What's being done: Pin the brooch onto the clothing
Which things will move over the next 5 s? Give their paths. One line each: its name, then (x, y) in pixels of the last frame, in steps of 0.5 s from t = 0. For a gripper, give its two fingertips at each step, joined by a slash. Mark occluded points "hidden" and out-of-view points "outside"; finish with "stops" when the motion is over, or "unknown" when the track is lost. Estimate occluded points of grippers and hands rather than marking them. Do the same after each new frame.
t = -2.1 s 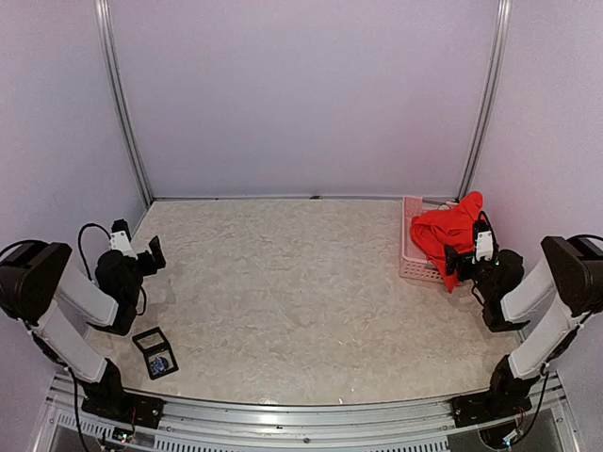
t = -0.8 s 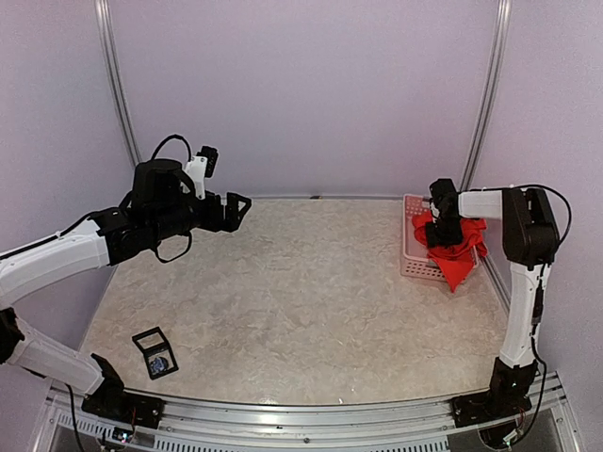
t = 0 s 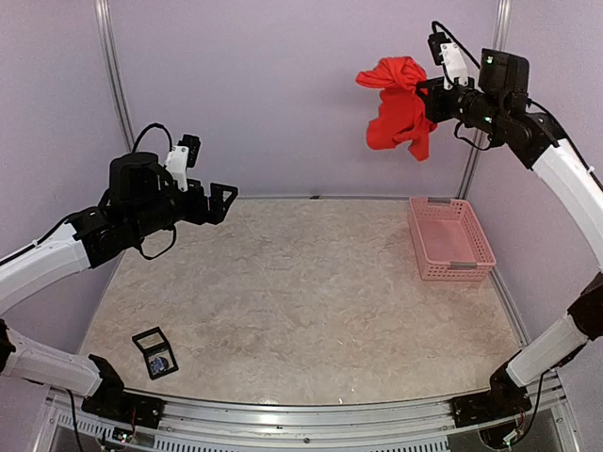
red T-shirt: (398, 106) (323, 217) (318, 293) (318, 290) (317, 285) (288, 222) (293, 176) (310, 201) (303, 274) (305, 274) (311, 276)
robot's left gripper: (201, 185)/(235, 191) (187, 186)/(221, 189) (228, 254)/(256, 255) (249, 272)/(271, 267) (260, 273)/(260, 273) (228, 121)/(228, 121) (233, 71)/(233, 71) (245, 186)/(245, 186) (231, 301)/(251, 301) (208, 265)/(230, 261) (225, 286)/(225, 286)
robot's right gripper: (418, 89)/(420, 89) (335, 235)/(342, 233) (351, 248)/(373, 240) (281, 336)/(299, 319) (314, 315)/(314, 315) (356, 144)/(356, 144) (354, 59)/(354, 59) (356, 212)/(356, 212) (352, 311)/(374, 291) (381, 295)/(406, 288) (405, 303)/(405, 303)

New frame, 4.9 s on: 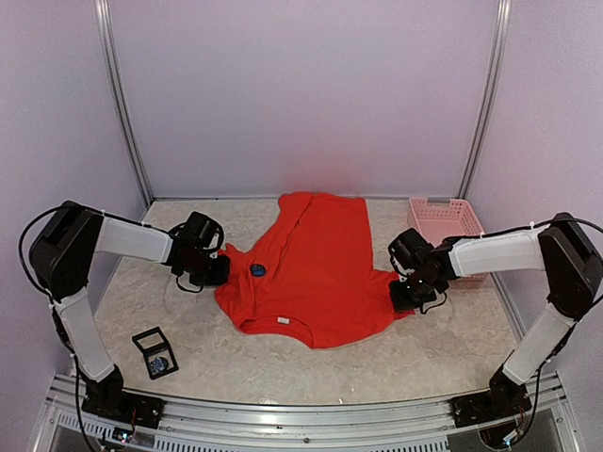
red T-shirt: (310, 274) (316, 294) (306, 306) (306, 306) (306, 306) (302, 302) (300, 301) (300, 301) (300, 301) (301, 303) (308, 323)
robot's left gripper: (227, 280)/(227, 280) (212, 326)/(212, 326) (208, 279)/(229, 277) (286, 212)/(303, 215) (286, 232)/(286, 232) (243, 225)/(243, 225) (218, 225)/(230, 223) (252, 235)/(265, 237) (267, 362)/(282, 382) (262, 388)/(268, 398) (263, 404)/(263, 404)
robot's right gripper: (400, 303)/(400, 303) (425, 316)/(425, 316) (411, 280)/(429, 279) (358, 217)/(364, 216) (356, 233)/(357, 233) (358, 231)/(359, 231) (363, 228)/(365, 228) (369, 259)/(374, 257) (341, 370)/(354, 360) (356, 374)/(357, 373) (365, 412)/(379, 400)

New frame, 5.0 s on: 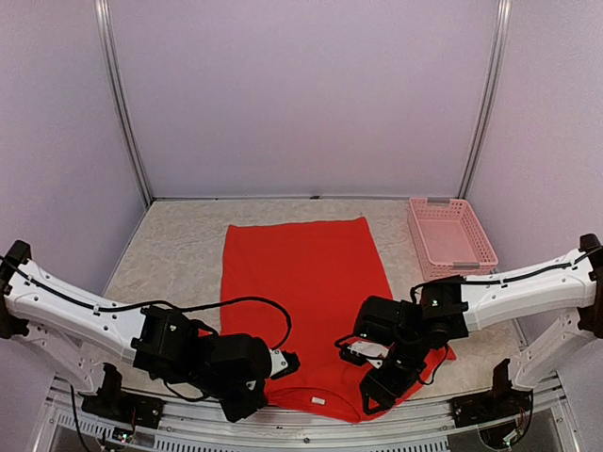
red T-shirt: (309, 325) (309, 325) (309, 325) (309, 322) (311, 305) (316, 297) (317, 297) (316, 298) stops
robot's left gripper: (263, 404)/(263, 404) (240, 340)/(252, 350) (198, 324)/(214, 326) (200, 331)/(214, 332) (202, 318)/(202, 318) (194, 282)/(215, 282) (183, 308)/(204, 305) (195, 320)/(195, 320) (185, 324)/(185, 324) (174, 303)/(187, 300) (229, 333)/(237, 335)
robot's right gripper: (365, 410)/(381, 397) (414, 295)/(415, 295) (420, 296)/(421, 296) (389, 277)/(389, 277) (359, 261)/(360, 261) (368, 247)/(368, 247) (245, 311)/(246, 310) (250, 364)/(250, 364) (284, 316)/(285, 314) (408, 307)/(408, 307) (418, 300)/(418, 300)

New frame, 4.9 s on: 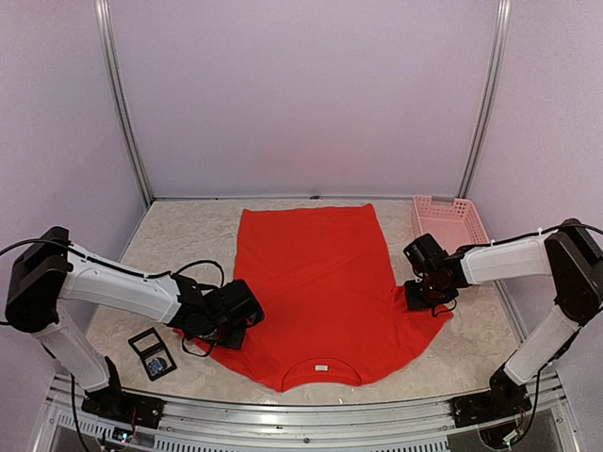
round blue brooch with white back: (157, 364) (157, 364) (157, 364) hidden hidden hidden hidden hidden hidden hidden (289, 234)
robot's left gripper: (227, 333)/(235, 335) (230, 318)/(247, 321) (184, 334)/(213, 327) (147, 364)/(181, 349) (152, 366)/(181, 353) (164, 359)/(193, 350) (141, 368)/(173, 355) (156, 364)/(176, 357) (170, 366)/(178, 364) (177, 360)/(177, 360) (268, 243)/(268, 243)
robot's right gripper: (418, 300)/(418, 300) (411, 283)/(415, 282) (367, 222)/(394, 217) (358, 246)/(381, 240) (361, 254)/(383, 245) (365, 258)/(387, 249) (366, 260)/(388, 250) (367, 262)/(389, 251) (368, 262)/(389, 252) (368, 263)/(390, 252) (359, 216)/(374, 205)

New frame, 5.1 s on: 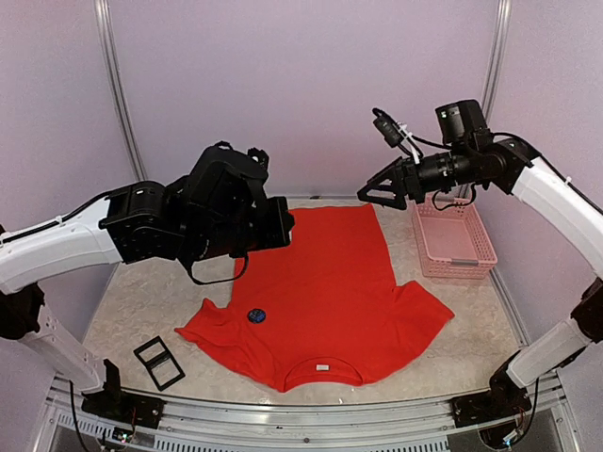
round blue brooch with white back: (289, 234) (331, 198) (366, 169) (367, 168) (368, 169) (369, 173) (370, 172) (374, 168) stops
robot's left gripper: (292, 222)/(292, 221) (363, 142)/(364, 142) (381, 153)/(381, 153) (372, 152)/(396, 159) (336, 162)/(353, 167) (359, 176)/(364, 178) (367, 185)/(367, 185) (371, 175)/(371, 175) stops
robot's right gripper: (359, 197)/(368, 186) (371, 176)/(362, 170) (375, 170)/(370, 168) (372, 170)/(372, 170) (379, 168)/(379, 168) (376, 175)/(376, 175) (384, 185)/(372, 174) (383, 176)/(374, 169) (382, 175)/(373, 169) (380, 173)/(371, 167) (385, 173)/(373, 164)

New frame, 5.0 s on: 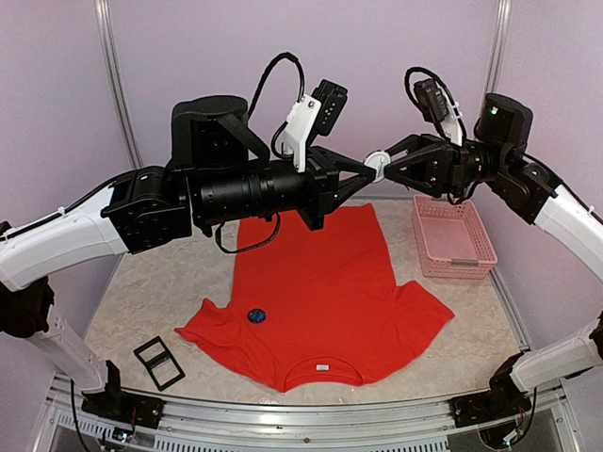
round blue brooch with white back: (378, 167) (378, 166) (379, 167) (378, 172) (382, 172) (383, 170) (381, 178) (380, 253) (381, 277) (381, 282) (382, 288)
robot's left gripper: (374, 173)/(374, 173) (374, 173)/(374, 173) (376, 172)/(376, 172) (375, 177)/(375, 177) (379, 181)/(379, 181) (381, 179)/(381, 179) (370, 171)/(384, 181) (338, 277)/(357, 295) (335, 314)/(352, 337) (361, 328)/(368, 343) (349, 336)/(349, 336)
robot's right gripper: (385, 171)/(374, 163) (384, 170)/(374, 163) (381, 168)/(376, 165) (383, 172)/(376, 165) (388, 179)/(385, 175) (389, 179)/(387, 177) (389, 173)/(389, 173) (387, 258)/(387, 258) (385, 278)/(385, 278) (385, 282)/(386, 282) (384, 292)/(384, 292)

